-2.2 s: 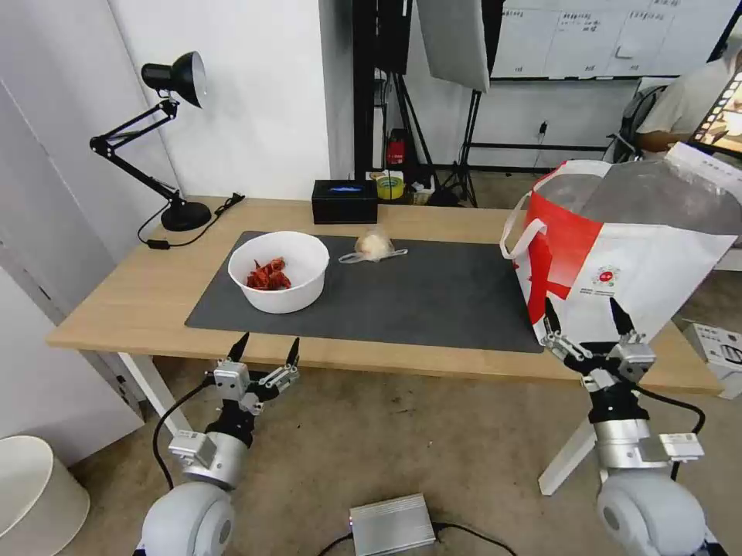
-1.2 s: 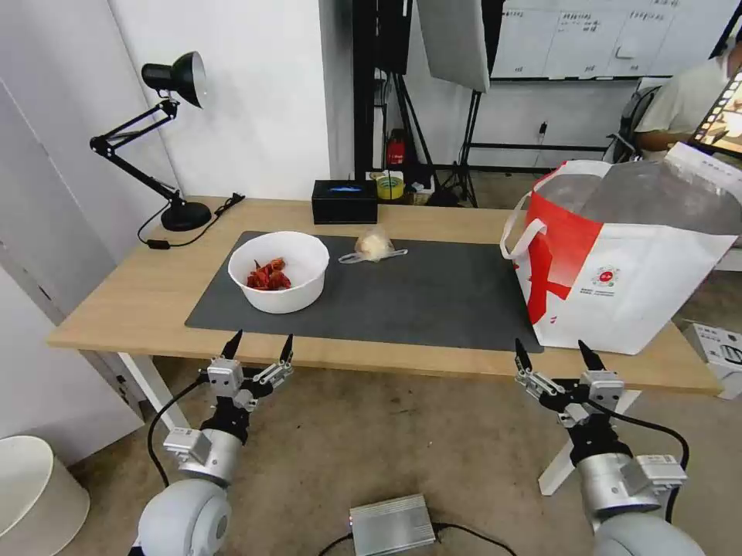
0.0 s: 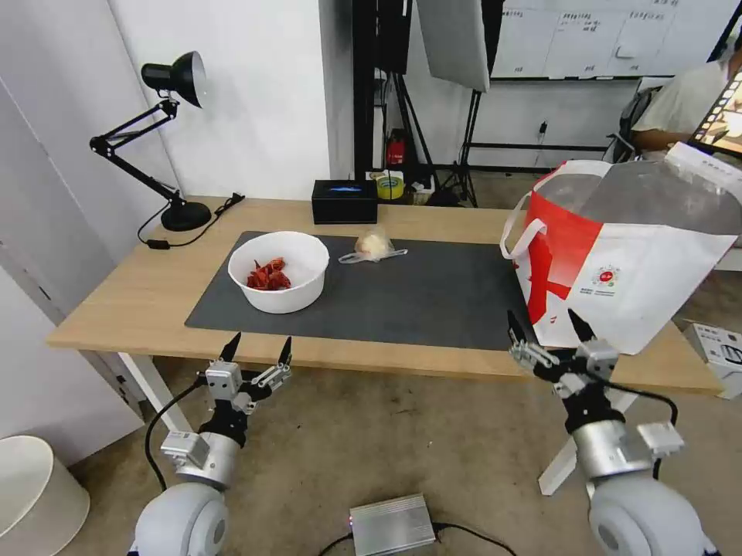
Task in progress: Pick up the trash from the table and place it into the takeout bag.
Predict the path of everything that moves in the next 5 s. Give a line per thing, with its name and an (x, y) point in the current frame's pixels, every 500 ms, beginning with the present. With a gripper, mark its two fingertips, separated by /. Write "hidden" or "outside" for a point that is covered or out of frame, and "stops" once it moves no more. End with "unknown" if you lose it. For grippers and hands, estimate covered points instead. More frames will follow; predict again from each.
robot's left gripper: (237, 336)/(290, 339) (237, 343)/(289, 345) (227, 344)/(280, 345) (224, 343)/(278, 344) stops
robot's right gripper: (569, 312)/(510, 314) (532, 276)/(482, 281) (481, 233)/(437, 237) (443, 211)/(403, 217) (414, 210)/(376, 217) (406, 218)/(370, 226) (401, 228)/(366, 233) (403, 233)/(368, 240) (400, 239)/(369, 245) (389, 243)/(377, 246) (385, 245)/(385, 245)

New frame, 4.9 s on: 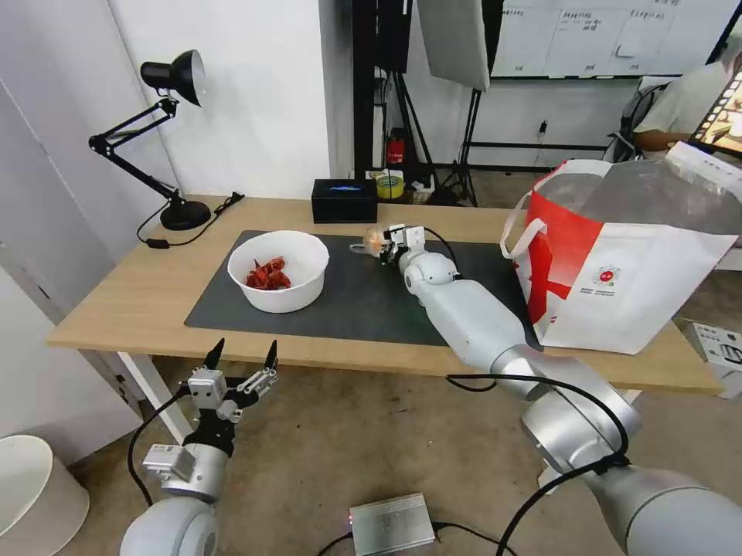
bun in clear plastic bag: (376, 241) (376, 226) (393, 187) (427, 158) (517, 150) (604, 123) (682, 111) (703, 135) (682, 170) hidden hidden
robot's left gripper: (221, 342)/(275, 343) (222, 342)/(276, 343) (218, 339)/(273, 340) (221, 345)/(276, 346) (234, 348)/(288, 350) (236, 350)/(290, 353) (238, 349)/(292, 353) (233, 349)/(287, 351) stops
robot's right gripper: (386, 246)/(385, 246) (387, 229)/(387, 229) (400, 194)/(400, 194) (435, 163)/(434, 163) (520, 165)/(520, 165) (622, 142)/(622, 142) (730, 119)/(730, 120) (725, 146)/(724, 146) (700, 177)/(697, 177) (719, 176)/(677, 178) (737, 156)/(663, 160)

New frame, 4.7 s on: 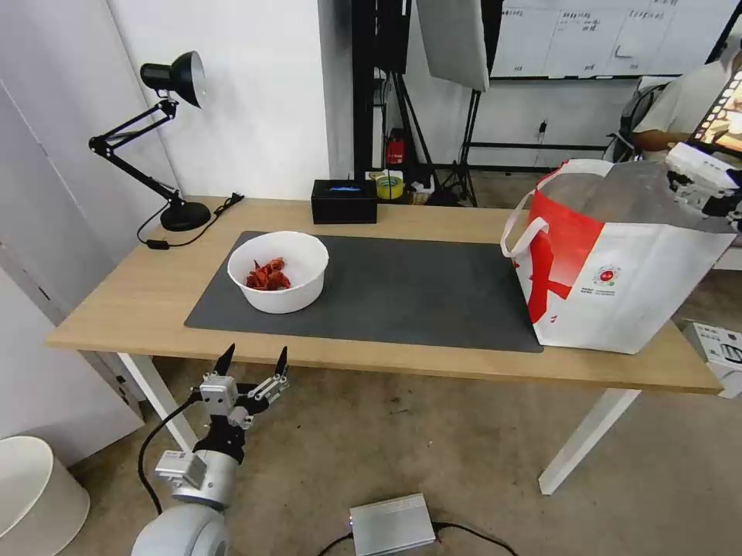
robot's left gripper: (231, 347)/(285, 349) (231, 346)/(285, 348) (233, 345)/(288, 347) (228, 341)/(283, 343) (230, 341)/(284, 343) (228, 339)/(281, 341) (229, 338)/(283, 341) (232, 337)/(285, 340) (235, 328)/(284, 325) (216, 292)/(260, 277) (214, 285)/(257, 265)
robot's right gripper: (732, 172)/(672, 174) (734, 150)/(660, 153) (666, 175)/(599, 183) (607, 251)/(546, 257) (590, 311)/(528, 313) (565, 348)/(508, 350) (561, 337)/(503, 340) stops

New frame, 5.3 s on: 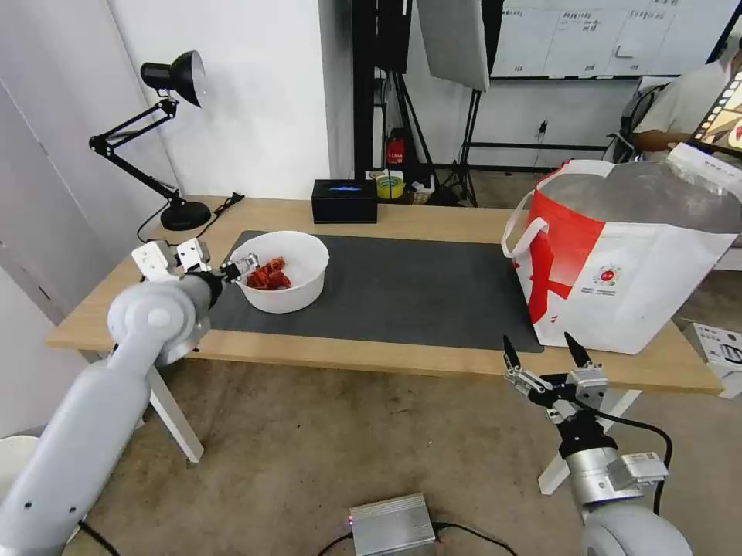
white bowl of crayfish shells: (278, 271) (278, 271) (278, 271) (282, 271) (297, 273) (304, 276) (323, 274) (352, 258) (393, 229) (443, 216) (471, 198)
robot's left gripper: (213, 276)/(255, 255) (220, 274)/(261, 253) (218, 286)/(258, 264) (238, 286)/(259, 275) (251, 281)/(252, 281) (255, 278)/(255, 278) (276, 268)/(276, 268) (299, 248)/(299, 248) (343, 224)/(344, 224) (385, 207)/(385, 206) (401, 185)/(402, 185)

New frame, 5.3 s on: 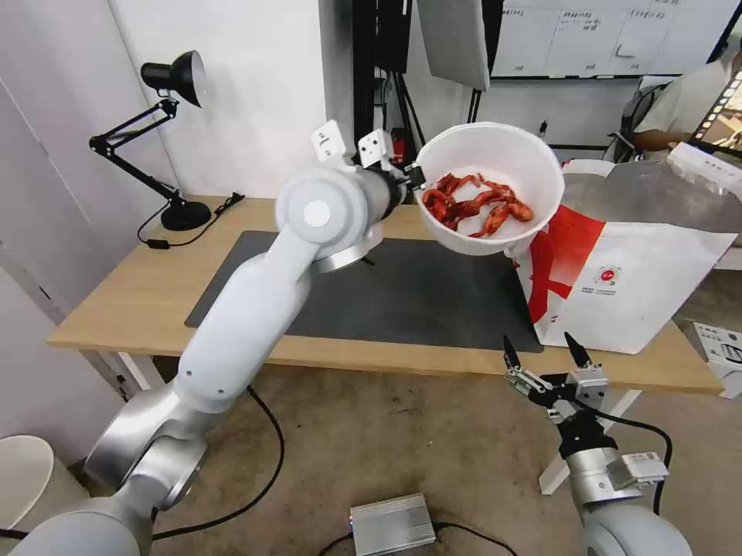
white bowl of crayfish shells: (488, 188) (544, 158) (590, 148) (601, 147) (607, 129) (607, 128) (613, 128) (624, 127) (626, 138) (628, 150) hidden
robot's left gripper: (421, 175)/(421, 175) (462, 145)/(463, 145) (506, 134)/(506, 134) (519, 130)/(519, 130) (523, 117)/(523, 117) (531, 117)/(531, 117) (536, 108)/(537, 108) (547, 110)/(548, 110) (563, 117)/(564, 117) (564, 119)/(564, 119) (540, 131)/(575, 129)

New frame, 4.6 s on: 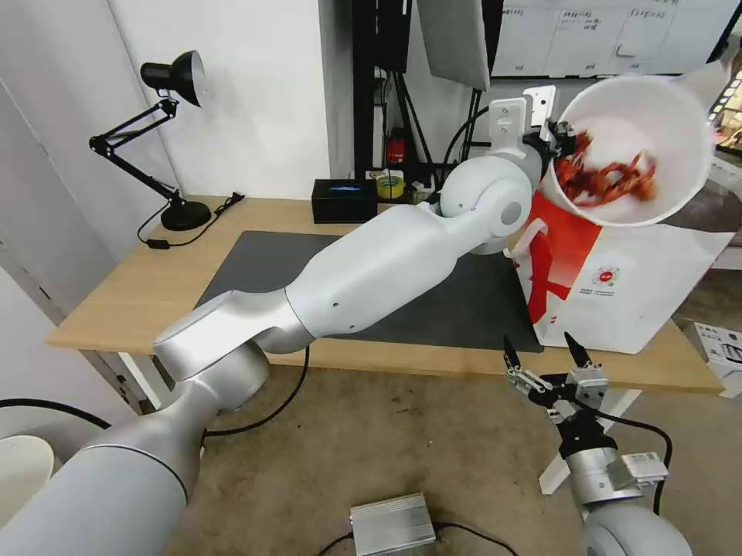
robot's left gripper: (559, 124)/(565, 123) (538, 132)/(578, 129) (528, 140)/(588, 136) (509, 156)/(571, 161) (486, 166)/(538, 184) (430, 184)/(475, 206) (353, 215)/(396, 233) (257, 269)/(304, 281) (222, 301)/(275, 308) (205, 314)/(261, 318) (211, 317)/(266, 319)

